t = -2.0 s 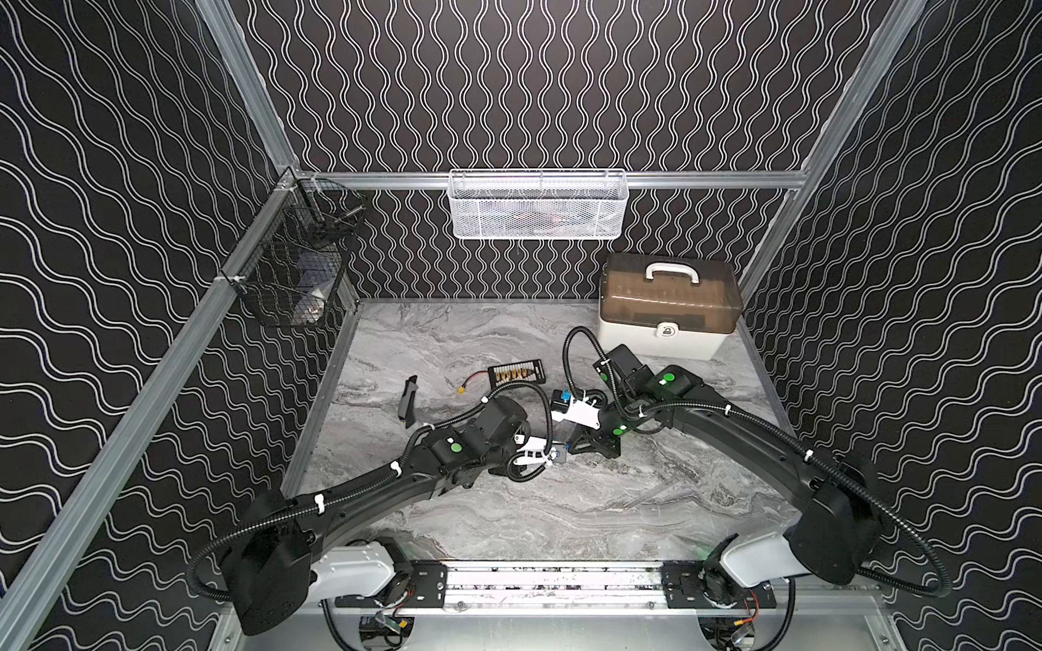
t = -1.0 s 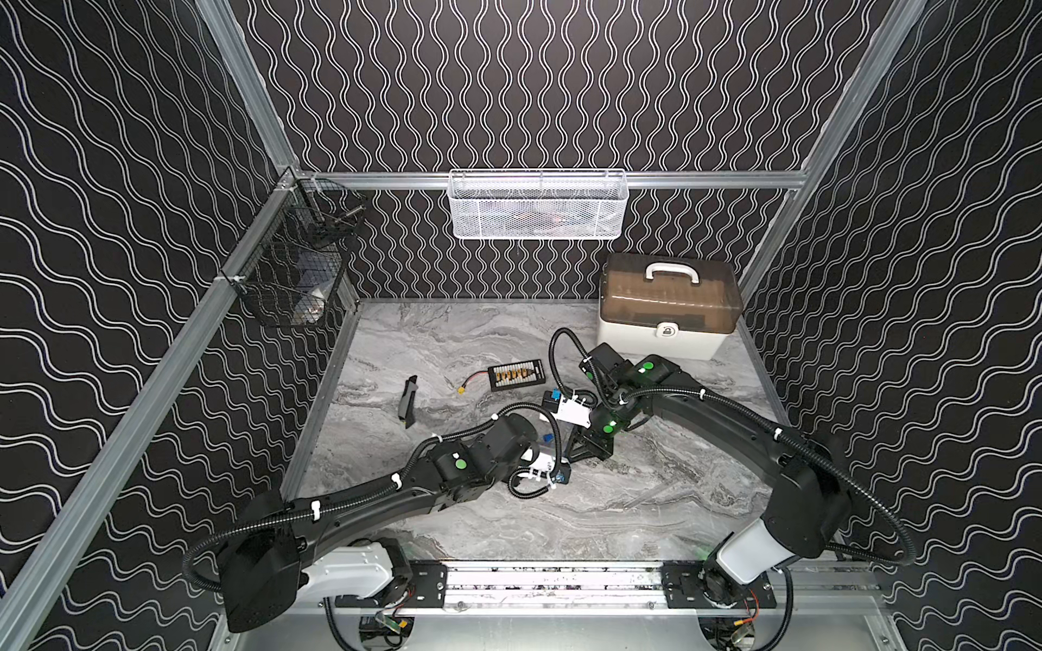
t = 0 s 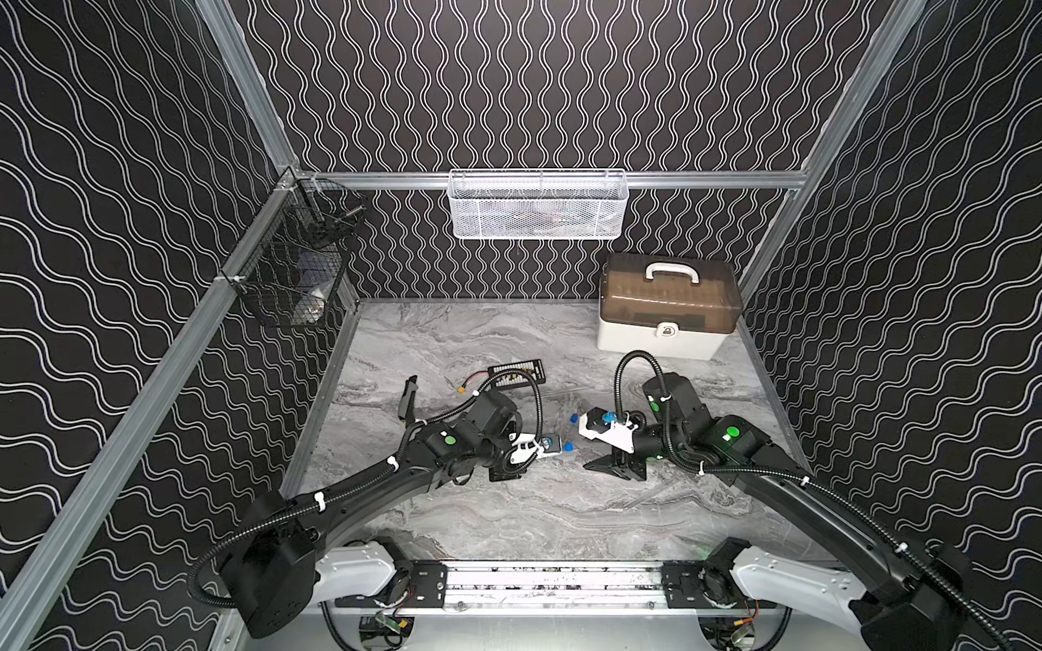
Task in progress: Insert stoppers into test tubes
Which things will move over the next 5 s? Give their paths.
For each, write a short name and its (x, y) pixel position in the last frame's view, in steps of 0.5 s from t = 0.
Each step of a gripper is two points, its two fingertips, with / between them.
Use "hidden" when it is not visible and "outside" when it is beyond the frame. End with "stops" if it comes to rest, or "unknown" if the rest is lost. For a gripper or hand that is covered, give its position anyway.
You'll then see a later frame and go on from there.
clear test tube: (531, 459) (532, 459) (532, 459) (530, 459) (526, 458) (510, 444) (494, 421) (487, 426) stops
blue stopper: (568, 448) (570, 452) (569, 452) (566, 450) (560, 448) (545, 436) (525, 409) (515, 415) stops
robot's left gripper: (532, 451)/(533, 457) (537, 459)/(538, 465) (538, 460)/(538, 466) (535, 462)/(535, 468) (524, 460)/(525, 466) (517, 447)/(518, 453) (489, 417)/(491, 422) (481, 429)/(483, 433) (478, 435)/(480, 439) (473, 432)/(478, 443) (494, 400)/(500, 414)
robot's right gripper: (585, 465)/(587, 441) (577, 457)/(576, 439) (574, 457)/(573, 448) (569, 456)/(569, 452) (560, 453)/(560, 450) (591, 441)/(595, 419) (596, 419)/(610, 410) (593, 411)/(606, 402) stops

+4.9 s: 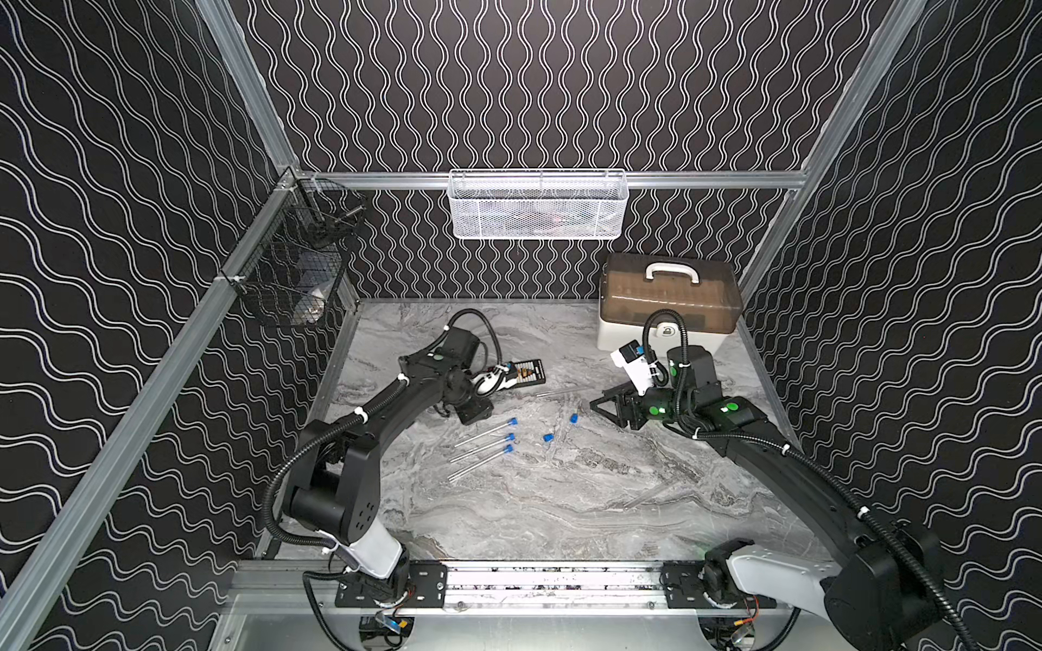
clear test tube: (552, 397) (552, 397) (552, 397) (552, 397) (552, 397) (555, 400) (560, 404) (561, 409) stops
robot's left gripper: (483, 402)/(490, 416) (546, 386)/(548, 401) (558, 387)/(561, 401) (560, 388)/(563, 397) (558, 394)/(559, 398) (553, 396)/(555, 400) (550, 391)/(551, 397) (556, 406)/(558, 412) (562, 409)/(564, 414) stops
robot's right gripper: (592, 404)/(604, 395) (609, 402)/(623, 394) (610, 402)/(624, 394) (609, 405)/(623, 397) (609, 406)/(623, 398) (615, 404)/(629, 396) (623, 385)/(637, 387) (593, 389)/(607, 396) (585, 401)/(593, 405) stops

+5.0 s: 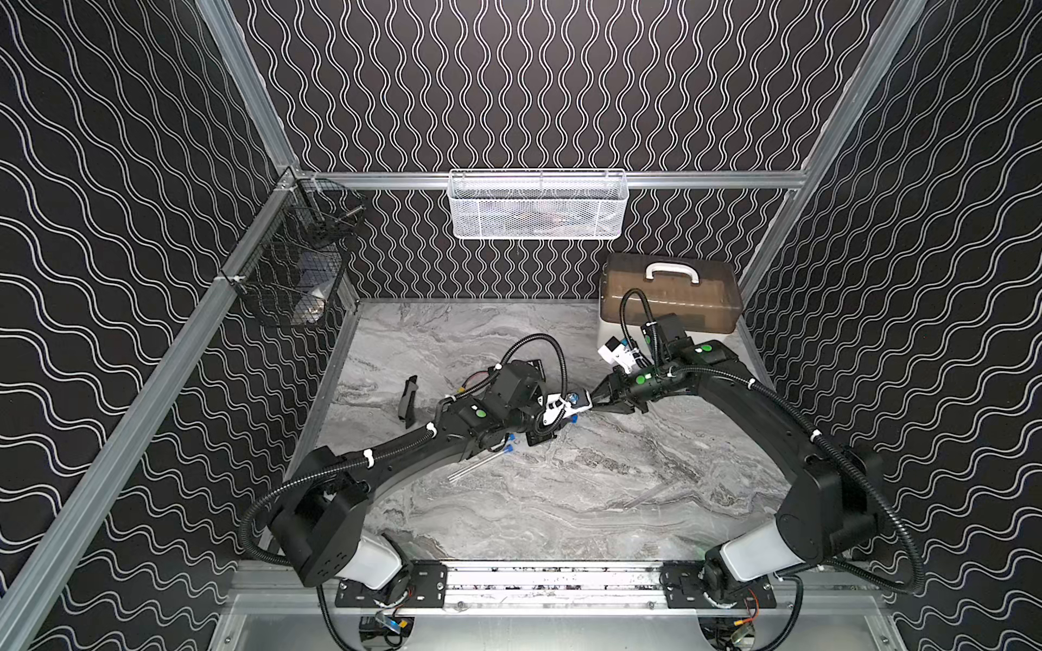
clear test tube: (560, 417) (557, 420) (527, 414) (503, 410) (503, 410) (503, 410) (503, 410) (503, 410) (503, 409) (505, 419) (509, 434)
robot's left gripper: (567, 410)/(570, 420) (566, 413)/(568, 419) (527, 412)/(530, 417) (502, 402)/(506, 405) (503, 402)/(507, 405) (503, 402)/(508, 405) (504, 399)/(508, 402) (504, 400)/(508, 403) (503, 398)/(508, 402) (509, 402)/(512, 407) (524, 422)/(524, 428)
robot's right gripper: (585, 405)/(588, 407) (581, 400)/(591, 406) (597, 401)/(614, 405) (563, 407)/(582, 410) (569, 415)/(580, 417) (569, 417)/(582, 420) (569, 420)/(579, 422) (570, 420)/(576, 421) (583, 413)/(587, 413) (592, 408)/(595, 407) (580, 429)/(581, 426)

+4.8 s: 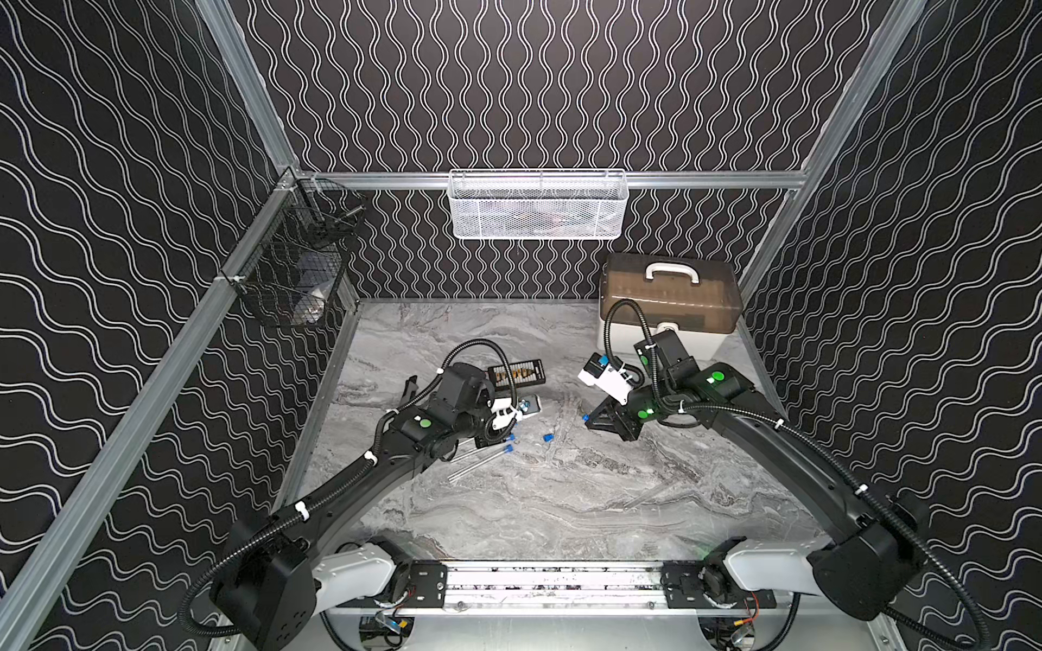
clear test tube: (506, 426) (512, 442) (514, 444) (515, 447) (515, 452) (515, 457) (516, 462) (519, 465) stops
blue stopper: (584, 418) (572, 427) (570, 431) (568, 435) (567, 439) (566, 442) (567, 446) (573, 451) (580, 456) stops
robot's left gripper: (517, 410)/(518, 417) (528, 426)/(528, 432) (528, 426)/(528, 432) (529, 428)/(529, 434) (528, 427)/(527, 433) (528, 426)/(526, 432) (526, 429)/(525, 435) (536, 439)/(536, 446) (540, 453)/(540, 460) stops
robot's right gripper: (588, 423)/(590, 420) (576, 432)/(577, 429) (575, 434)/(576, 431) (572, 437)/(572, 434) (569, 444)/(570, 441) (566, 444)/(566, 441) (561, 445)/(563, 439) (583, 451)/(590, 422) (593, 467)/(593, 440) (586, 461)/(584, 445) (584, 460)/(583, 449)

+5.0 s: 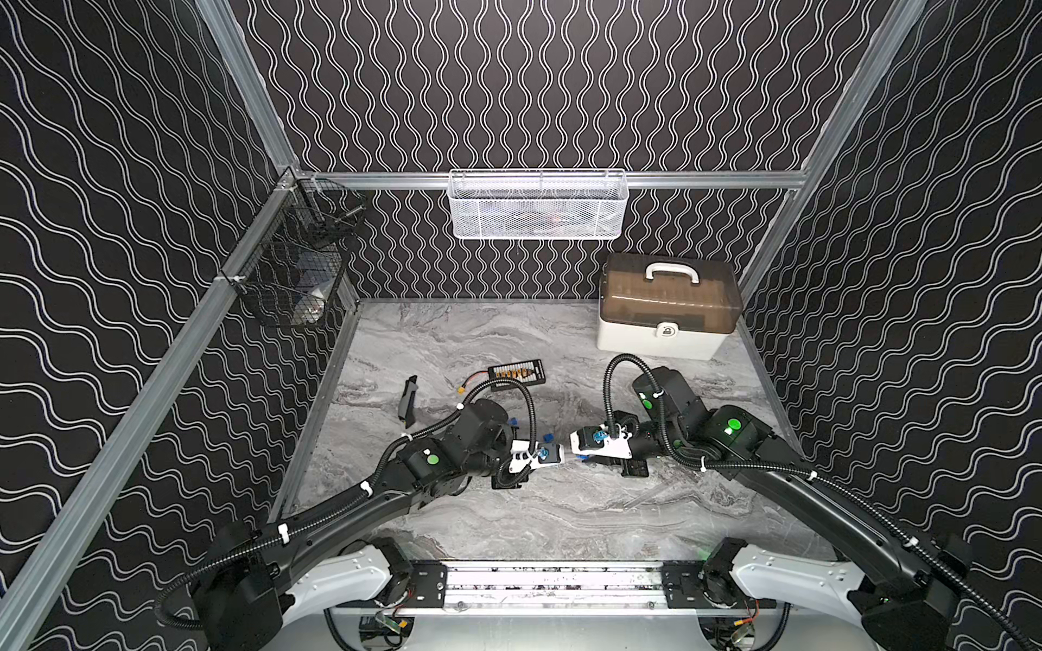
clear test tube: (524, 469) (522, 466) (519, 462) (523, 459) (493, 425) (488, 407) (485, 413) stops
blue stopper: (583, 457) (574, 452) (563, 446) hidden (526, 412) (519, 397) (515, 403) stops
robot's left gripper: (543, 454)/(543, 461) (542, 453)/(542, 460) (528, 449)/(529, 455) (538, 440)/(538, 447) (491, 426)/(493, 431) (485, 412)/(487, 416) (481, 419)/(483, 423) (477, 416)/(482, 425) (475, 373)/(481, 384) (587, 438)/(594, 453) (657, 493)/(666, 512)
robot's right gripper: (584, 460)/(583, 449) (580, 454)/(580, 448) (563, 447)/(564, 443) (559, 449)/(561, 425) (592, 419)/(603, 405) (586, 410)/(599, 400) (587, 412)/(600, 402) (593, 412)/(607, 401) (621, 405)/(645, 407) (698, 401)/(726, 418) (732, 389)/(764, 409)

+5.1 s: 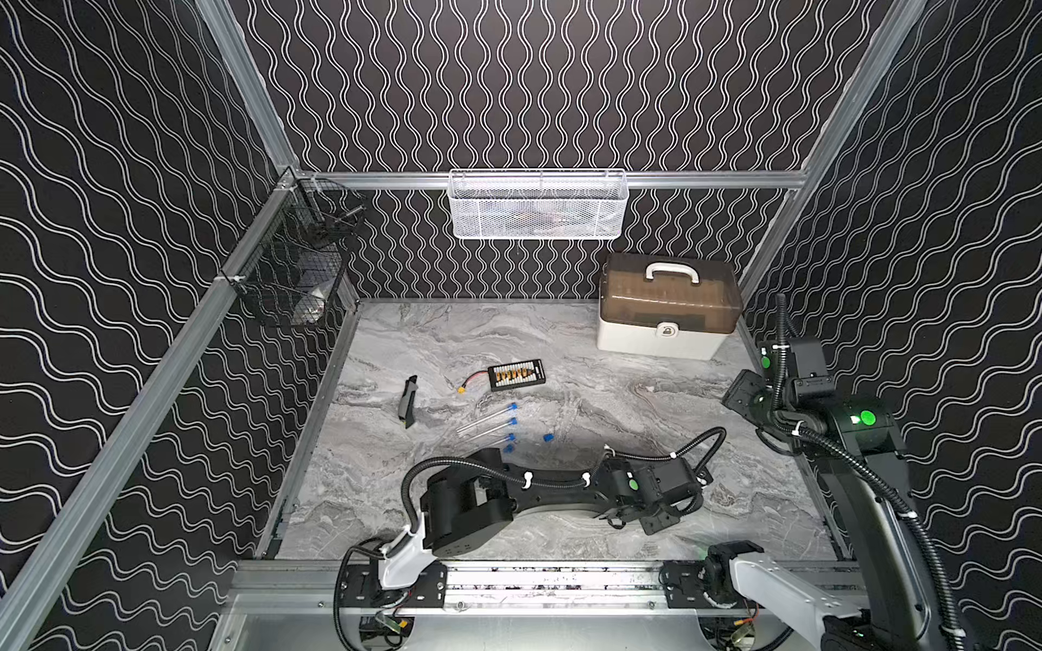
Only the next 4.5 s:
clear test tube: hidden hidden hidden (640, 485) (611, 477) (598, 469) (597, 461) stops
robot's left gripper: (657, 493)/(667, 512) (649, 486)/(658, 503) (653, 486)/(655, 490) (628, 481)/(631, 485) (604, 477)/(606, 482) (599, 453)/(601, 458) (602, 454)/(605, 459) (602, 454)/(604, 459) (599, 449)/(606, 462) (602, 458)/(606, 465)
robot's right gripper: (734, 391)/(765, 410) (736, 393)/(768, 412) (735, 395)/(766, 413) (729, 398)/(760, 416) (661, 410)/(688, 421) (620, 441)/(635, 454) (616, 441)/(624, 450) (613, 443)/(618, 448) stops

